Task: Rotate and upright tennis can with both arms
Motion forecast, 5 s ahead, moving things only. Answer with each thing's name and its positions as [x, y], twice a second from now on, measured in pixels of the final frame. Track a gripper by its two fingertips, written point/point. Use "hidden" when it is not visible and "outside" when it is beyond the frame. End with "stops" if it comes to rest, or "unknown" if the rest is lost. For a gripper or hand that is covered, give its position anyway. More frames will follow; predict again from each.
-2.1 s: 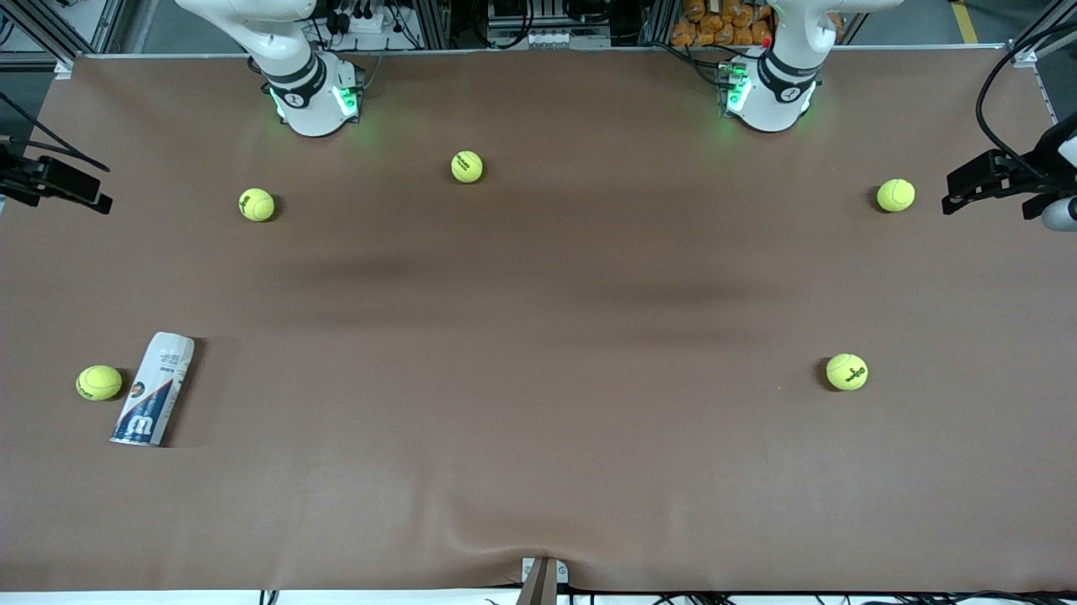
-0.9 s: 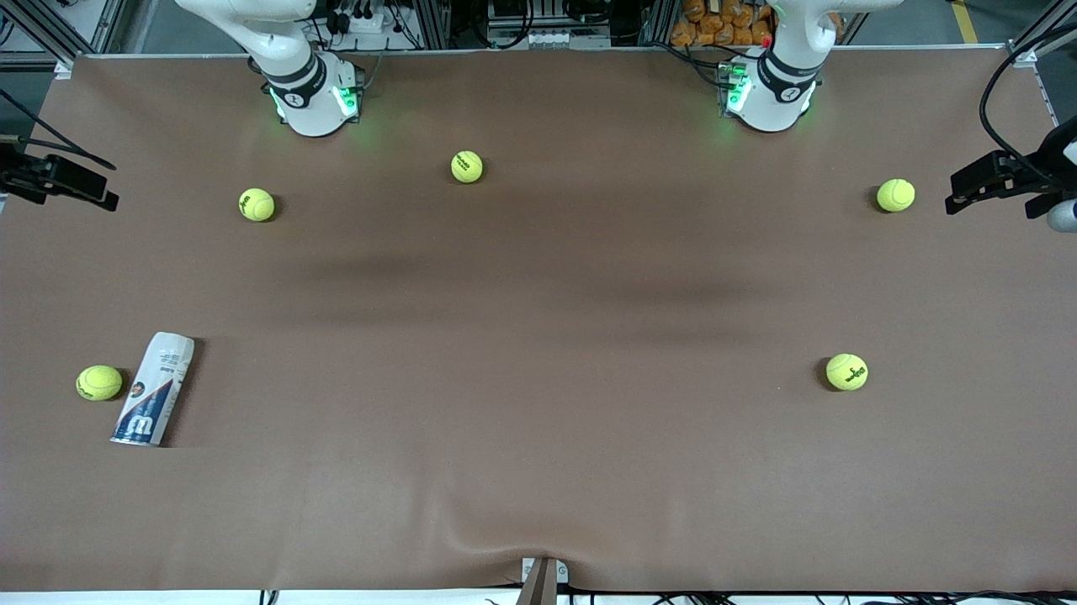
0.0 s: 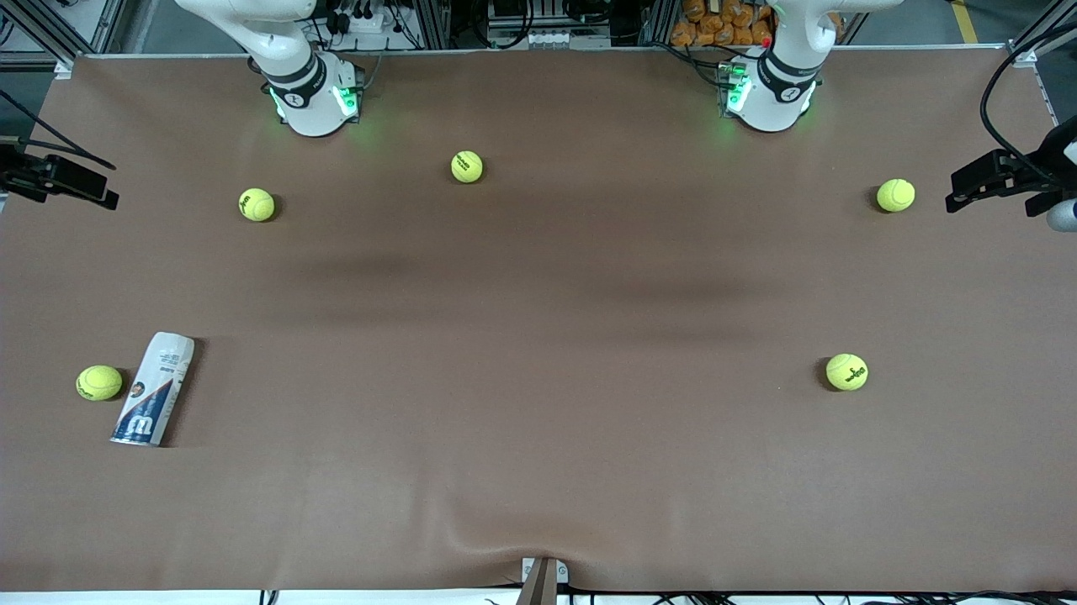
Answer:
robot's right gripper: [48, 196]/[113, 202] [49, 202]/[114, 209] [69, 294]/[124, 304] [90, 353]/[139, 361] [112, 372]/[158, 379] [115, 375]/[160, 382] [123, 384]/[167, 391] [130, 385]/[173, 392] [132, 385]/[170, 391] stops

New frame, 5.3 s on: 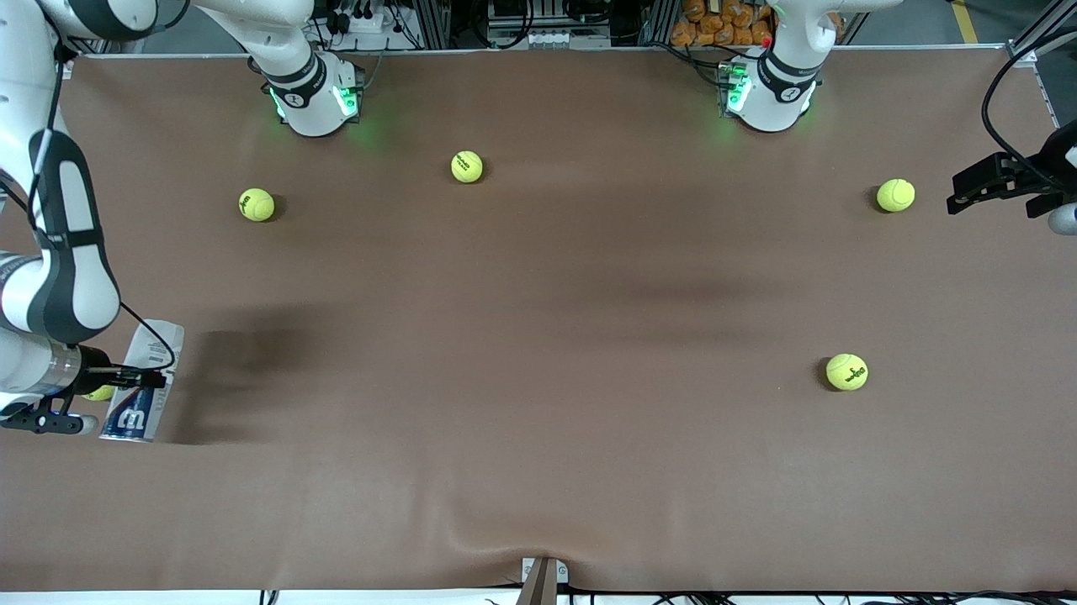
white and blue tennis can: [143, 380] [284, 364] [425, 347] [511, 326] [548, 306] [554, 315] [555, 324] [552, 306] [548, 281] [545, 265] [549, 282]
robot's left gripper: [952, 208]/[1026, 210] [953, 208]/[1026, 210] [952, 209]/[1025, 211] [951, 210]/[1024, 212] [949, 212]/[1022, 214] [946, 213]/[1019, 216] [905, 225]/[965, 231] [843, 244]/[885, 251] [791, 257]/[821, 259] [734, 264]/[761, 266] [684, 257]/[706, 262]
robot's right gripper: [129, 380]/[159, 383] [219, 388]/[252, 380] [402, 365]/[427, 340] [512, 345]/[517, 316] [554, 316]/[549, 288] [553, 324]/[547, 284] [495, 334]/[506, 285] [326, 379]/[369, 333] [210, 322]/[277, 291] [21, 269]/[99, 259] [3, 212]/[79, 215]

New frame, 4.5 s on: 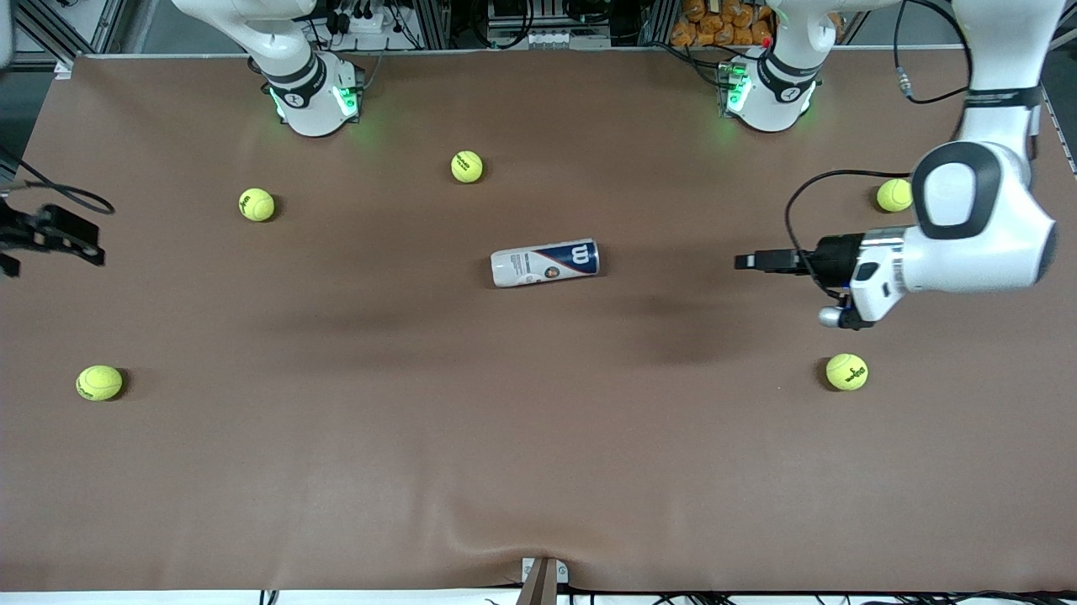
robot's left gripper: [736, 263]/[764, 266] [685, 257]/[707, 262] [659, 262]/[672, 270] [633, 265]/[642, 273] [595, 255]/[606, 260] [592, 255]/[601, 259] [582, 261]/[588, 264] [578, 268]/[579, 268] [559, 271]/[560, 271] stops
robot's right gripper: [25, 272]/[103, 261] [4, 212]/[80, 215] [6, 209]/[78, 212] [15, 199]/[84, 199] [8, 179]/[77, 179] [20, 190]/[89, 194] [24, 191]/[93, 196] [24, 193]/[93, 197] [24, 195]/[93, 199] [30, 196]/[99, 199] [33, 196]/[102, 199]

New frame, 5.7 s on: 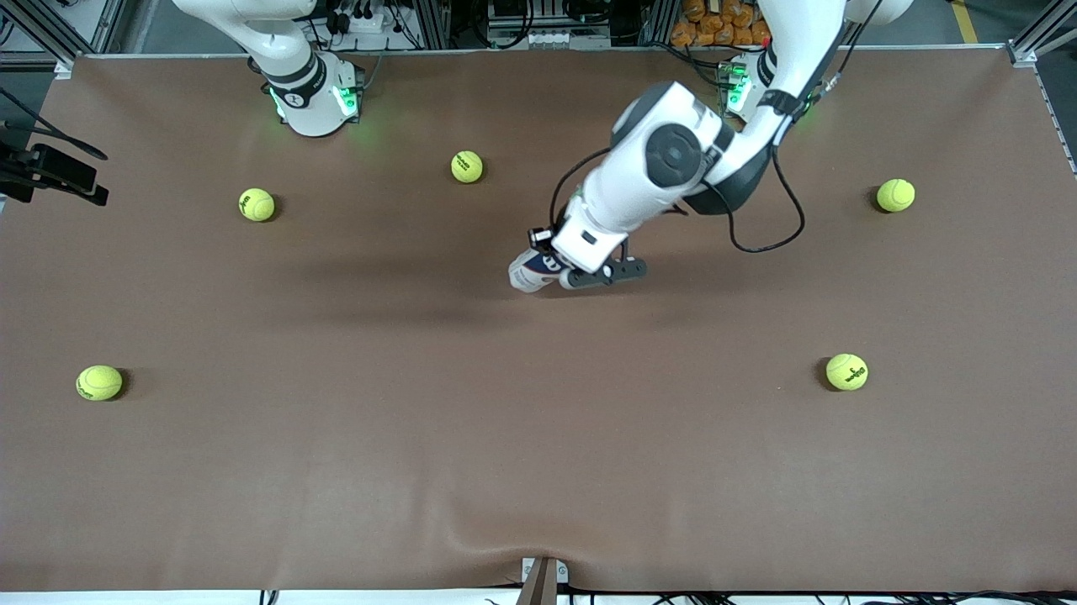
white and blue tennis can: [549, 262] [552, 253] [556, 244] stops
robot's left gripper: [545, 250]/[547, 250] [534, 218]/[536, 217] [532, 222]/[534, 222] [534, 228]/[538, 227] [517, 232]/[550, 221] [506, 228]/[554, 212] [543, 253]/[594, 232] [615, 293]/[668, 272] [702, 317]/[760, 302] [786, 320]/[849, 313] [876, 277]/[945, 274]

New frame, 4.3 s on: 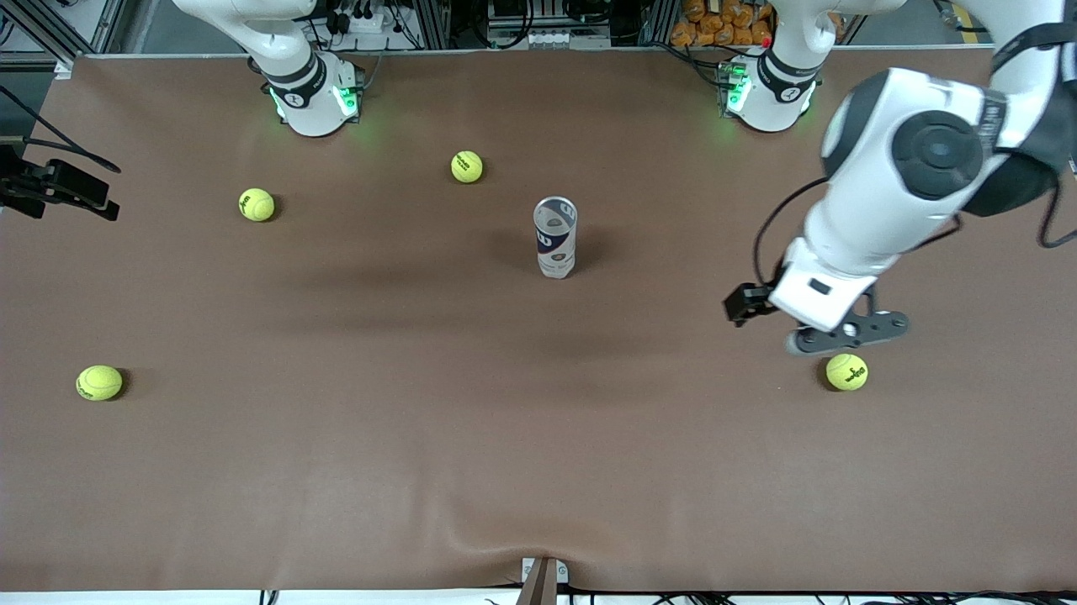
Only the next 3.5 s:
robot's left gripper: [738, 320]/[798, 309] [823, 315]/[888, 310] [907, 237]/[978, 236] [915, 206]/[986, 204] [914, 219]/[986, 221] [923, 220]/[996, 222] stops

